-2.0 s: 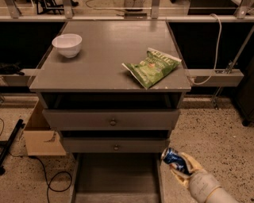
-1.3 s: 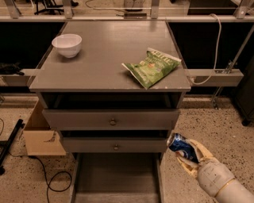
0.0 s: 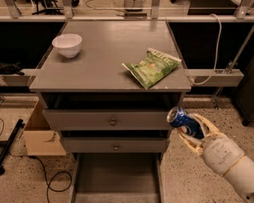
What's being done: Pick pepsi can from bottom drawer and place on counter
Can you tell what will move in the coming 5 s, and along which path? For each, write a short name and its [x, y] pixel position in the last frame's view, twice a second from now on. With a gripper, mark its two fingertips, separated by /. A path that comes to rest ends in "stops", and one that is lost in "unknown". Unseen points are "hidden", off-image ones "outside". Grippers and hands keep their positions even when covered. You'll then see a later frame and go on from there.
blue pepsi can: [187, 123] [190, 118] [192, 117] [192, 111] [192, 95] [186, 84] [180, 73] [169, 60] [149, 48] [135, 41] [130, 32]
robot gripper: [177, 131]/[191, 114] [180, 126]/[194, 109] [182, 125]/[196, 107] [182, 119]/[197, 101] [181, 103]/[198, 84] [176, 93]/[191, 73] [171, 83]/[185, 62] [162, 72]/[174, 49] [143, 61]/[154, 36] [130, 54]/[140, 28] [125, 45]/[132, 18]

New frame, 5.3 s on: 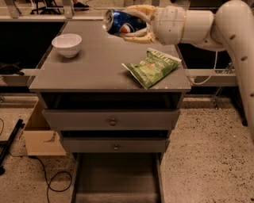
blue pepsi can: [125, 23] [114, 16] [114, 15] [111, 15] [107, 15] [106, 11] [105, 6] [105, 3] [107, 3] [109, 2] [109, 1]
robot gripper: [120, 36]/[125, 9] [111, 30]/[114, 2] [112, 28]/[114, 0] [106, 28]/[111, 1] [101, 28]/[109, 1] [99, 22]/[108, 1] [97, 16]/[108, 0] [96, 10]/[107, 0] [98, 5]/[106, 0] [99, 1]/[105, 0] [99, 1]/[104, 0]

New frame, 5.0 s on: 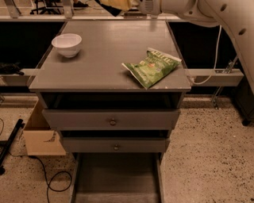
blue pepsi can: [109, 1] [108, 1] [106, 2] [102, 5] [92, 13] [88, 16] [84, 19] [84, 30] [80, 38] [80, 39] [83, 42]
robot gripper: [99, 1]/[104, 0] [100, 2]/[104, 0] [97, 3]/[101, 0] [94, 7]/[97, 1] [85, 17]/[83, 2] [82, 20]/[82, 4] [78, 23]/[81, 6] [78, 34]/[81, 18] [75, 42]/[78, 26] [75, 43]/[78, 27] [78, 46]/[79, 31]

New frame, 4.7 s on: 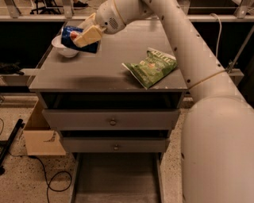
blue pepsi can: [80, 39] [82, 42] [80, 44] [79, 48] [80, 49] [82, 52] [89, 57] [93, 60] [92, 63] [91, 65] [91, 66]
robot gripper: [75, 43]/[78, 27] [76, 46]/[78, 30] [75, 48]/[76, 33] [75, 52]/[76, 36] [75, 53]/[77, 37] [78, 56]/[79, 41] [84, 60]/[85, 46] [88, 64]/[90, 50] [88, 66]/[89, 53] [87, 68]/[88, 55] [87, 69]/[88, 56]

